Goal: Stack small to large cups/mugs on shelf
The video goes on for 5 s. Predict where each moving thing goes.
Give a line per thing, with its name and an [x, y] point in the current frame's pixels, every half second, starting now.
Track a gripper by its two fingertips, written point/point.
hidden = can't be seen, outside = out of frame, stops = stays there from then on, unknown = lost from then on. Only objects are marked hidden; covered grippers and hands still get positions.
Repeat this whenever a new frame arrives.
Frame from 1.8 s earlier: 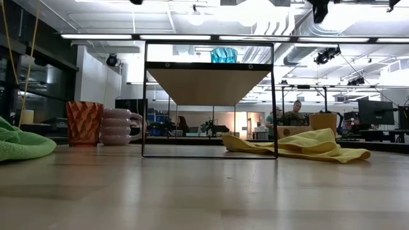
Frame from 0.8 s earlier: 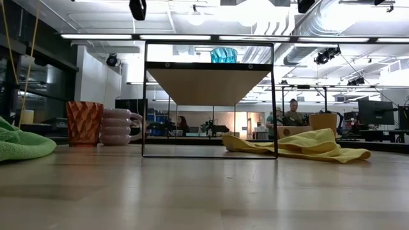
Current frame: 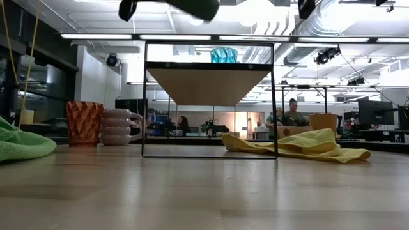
dark green cup: [194, 2] [182, 47] [186, 63] [188, 69] [189, 70] [191, 70] [197, 72] stops
robot's left gripper: outside [170, 35]/[170, 35] [180, 56]/[180, 56] [179, 60]/[179, 60] [179, 60]/[182, 59] [186, 58]/[189, 57] [186, 58]/[190, 57] [184, 40]/[188, 38] outside outside outside

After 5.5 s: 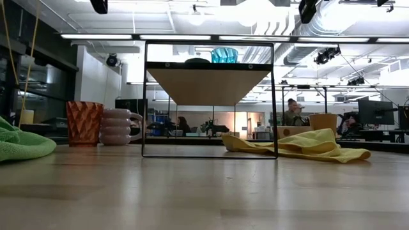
red faceted translucent cup: [84, 123] [84, 123] [84, 123] [84, 123] [84, 123] [84, 123] [84, 123] [82, 119] [78, 113] [75, 108] hidden
robot's left gripper: outside outside outside [131, 12]/[137, 2] [97, 70]/[108, 68] [94, 88]/[104, 90] [90, 104]/[99, 107] [90, 109]/[98, 112] [89, 109]/[90, 109] [92, 87]/[92, 87] [146, 2]/[146, 2]

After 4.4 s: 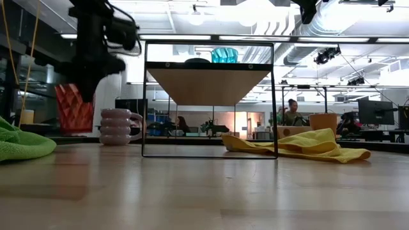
red faceted translucent cup: [75, 108] hidden hidden hidden hidden hidden [185, 50] [182, 58] [181, 63] stops
robot's left gripper: [90, 94]/[90, 94] [137, 25]/[137, 25] outside outside outside outside [189, 25]/[189, 25] [189, 46]/[189, 46] [188, 53]/[188, 53] [190, 53]/[190, 52] [192, 52]/[193, 52]

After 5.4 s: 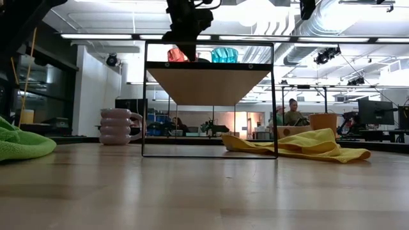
robot's left gripper: [192, 54]/[193, 53] [198, 52]/[199, 52] [198, 53]/[205, 49] [202, 20]/[212, 9] outside outside outside outside stops

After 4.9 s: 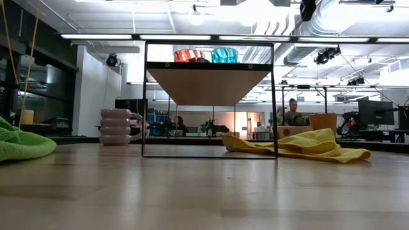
robot's right gripper: outside [287, 53]/[295, 58] [322, 95]/[333, 95] [322, 93]/[333, 93] [323, 93]/[334, 93] [323, 93]/[334, 93] [323, 93]/[334, 93] [295, 76]/[304, 79] [297, 36]/[303, 42] [322, 92]/[333, 92] [329, 107]/[340, 107]

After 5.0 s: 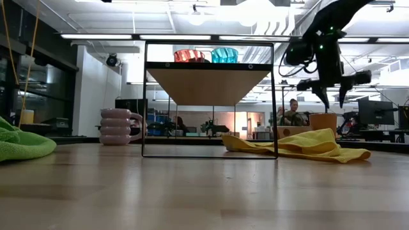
orange cup: [323, 129] [323, 129] [323, 129] [323, 129] [326, 129] [331, 107] [316, 55] [291, 0] hidden [243, 0] [243, 27]
robot's right gripper: [329, 107]/[340, 107] [327, 115]/[338, 114] [330, 115]/[338, 114] [331, 120]/[338, 119] [335, 118]/[336, 118] [343, 95]/[343, 95] [326, 58]/[326, 58] outside outside outside [244, 40]/[244, 40]

